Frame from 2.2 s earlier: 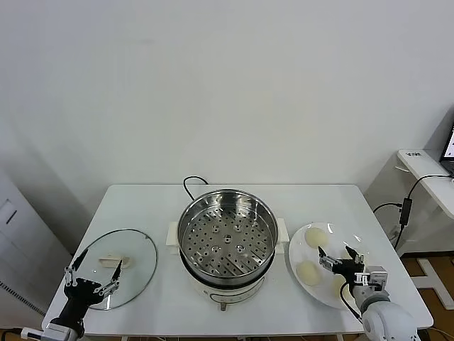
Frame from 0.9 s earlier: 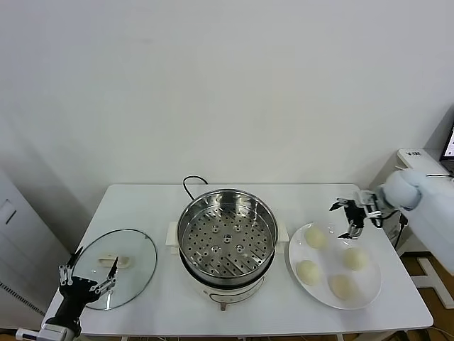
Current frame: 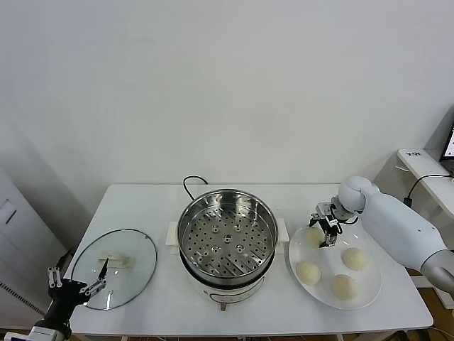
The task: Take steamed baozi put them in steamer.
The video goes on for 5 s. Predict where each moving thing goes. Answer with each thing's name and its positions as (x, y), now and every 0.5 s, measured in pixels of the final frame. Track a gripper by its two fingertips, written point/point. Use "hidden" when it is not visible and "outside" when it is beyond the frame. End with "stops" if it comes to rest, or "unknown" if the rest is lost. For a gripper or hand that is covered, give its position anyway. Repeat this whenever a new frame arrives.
white steamed baozi: (316, 237) (310, 225) (283, 180) (245, 198) (233, 213) (230, 218) stops
white steamed baozi: (308, 272) (308, 272) (308, 272) (308, 272) (308, 272) (308, 272) (308, 272) (308, 272) (308, 272) (308, 272) (296, 257)
robot's left gripper: (73, 250)/(107, 258) (69, 248)/(104, 256) (66, 248)/(102, 256) (66, 247)/(102, 255) (67, 249)/(103, 257) (65, 250)/(101, 258) (67, 247)/(103, 255) (68, 248)/(105, 256) (64, 251)/(101, 259) stops
robot's right gripper: (312, 228)/(319, 244) (311, 213)/(314, 219) (262, 176)/(268, 181) (232, 202)/(240, 204) (224, 214)/(234, 216) (216, 208)/(241, 213) (254, 167)/(271, 189) (298, 202)/(309, 226) (305, 245)/(317, 270) (302, 259)/(313, 284) (306, 263)/(311, 274)

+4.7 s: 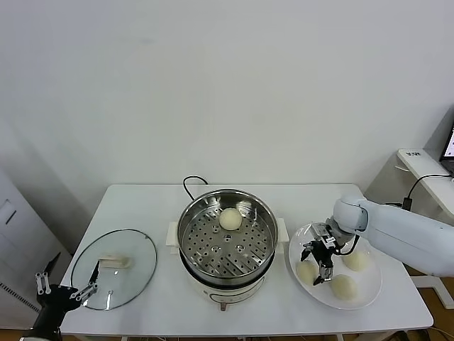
white steamed baozi: (308, 272) (288, 246) (269, 220) (241, 214) (215, 228) (199, 234) stops
white steamed baozi: (343, 286) (343, 286) (343, 286) (343, 286) (343, 286) (343, 286) (343, 286) (343, 286) (343, 286) (343, 286) (338, 276)
robot's left gripper: (62, 254)/(99, 261) (63, 252)/(100, 260) (69, 251)/(105, 258) (71, 249)/(107, 257) (72, 249)/(108, 256) (77, 247)/(113, 254) (80, 245)/(115, 253) (81, 248)/(116, 256) (81, 248)/(116, 256) stops
robot's right gripper: (303, 263)/(312, 282) (308, 247)/(310, 253) (278, 196)/(281, 203) (226, 223)/(227, 231) (204, 235)/(205, 244) (202, 220)/(205, 244) (249, 188)/(255, 214) (316, 221)/(329, 246) (336, 261)/(353, 288) (338, 274)/(355, 299) (337, 276)/(344, 286)

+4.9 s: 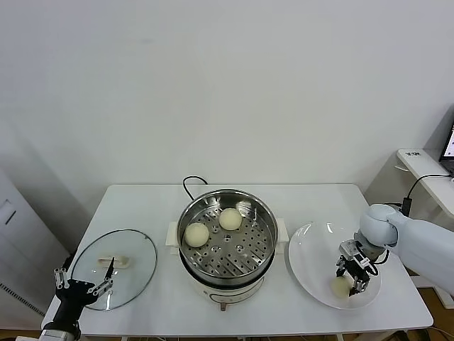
white steamed baozi: (341, 286) (326, 237) (294, 245) (262, 253) (231, 261) stops
white steamed baozi: hidden (354, 259) (354, 259) (354, 259) (354, 259) (354, 259) (354, 259) (354, 259) (354, 259) (347, 251) (312, 215)
robot's right gripper: (337, 278)/(346, 292) (316, 221)/(320, 228) (254, 201)/(261, 206) (229, 243)/(238, 245) (222, 258)/(235, 259) (215, 241)/(244, 247) (269, 189)/(287, 212) (331, 219)/(344, 243) (348, 242)/(360, 267) (351, 250)/(359, 268) (335, 229)/(338, 239)

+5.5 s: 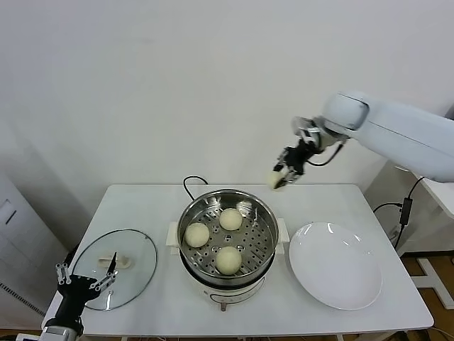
white steamed baozi: (277, 179) (247, 220) (249, 237) stops
robot's left gripper: (80, 245)/(115, 252) (78, 246)/(113, 253) (76, 247)/(112, 254) (77, 245)/(112, 252) (77, 242)/(113, 249) (77, 237)/(113, 244) (75, 234)/(111, 243) (78, 236)/(107, 251) (104, 256)/(116, 274) (107, 248)/(114, 265) (106, 238)/(111, 256)
robot's right gripper: (267, 179)/(270, 190) (244, 219)/(246, 230) (249, 232)/(251, 244) (249, 219)/(252, 245) (239, 171)/(233, 195) (284, 125)/(262, 134) (334, 187)/(310, 188) (357, 230)/(330, 229) (366, 245)/(336, 245) (368, 251)/(338, 252) (370, 254)/(339, 254)

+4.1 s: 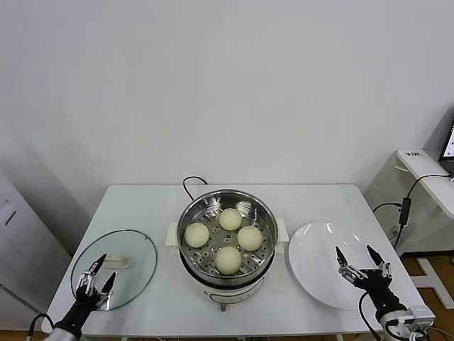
glass lid with cream handle: (114, 269) (114, 270) (114, 270) (111, 266) (100, 247) (122, 223) (171, 228) (211, 233) (228, 232) stops
robot's left gripper: (106, 256)/(116, 274) (107, 245)/(113, 263) (105, 238)/(111, 255) (108, 243)/(111, 250) (93, 226)/(94, 227) (107, 197)/(109, 198) (162, 200)/(163, 202) (202, 203)/(202, 205) (221, 204)/(221, 205) (223, 206)/(223, 207) (224, 207)/(224, 210)
robot's right gripper: (366, 247)/(337, 247) (368, 253)/(338, 253) (370, 255)/(339, 255) (369, 254)/(338, 255) (366, 248)/(336, 249) (367, 244)/(338, 247) (380, 252)/(350, 254) (384, 257)/(354, 258) (386, 260)/(355, 261) stops

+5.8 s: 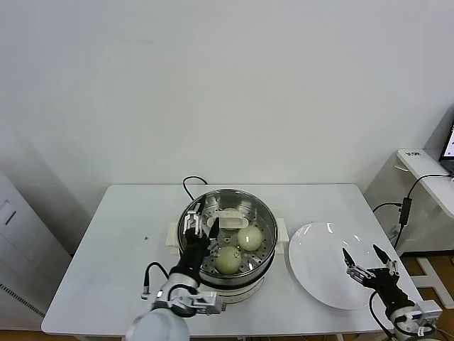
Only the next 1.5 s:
robot's left gripper: (205, 198)/(219, 220) (181, 184)/(205, 205) (135, 190)/(166, 202) (115, 214)/(148, 222)
robot's right gripper: (374, 247)/(344, 249) (360, 229)/(331, 231) (350, 223)/(323, 225) (345, 224)/(318, 226)

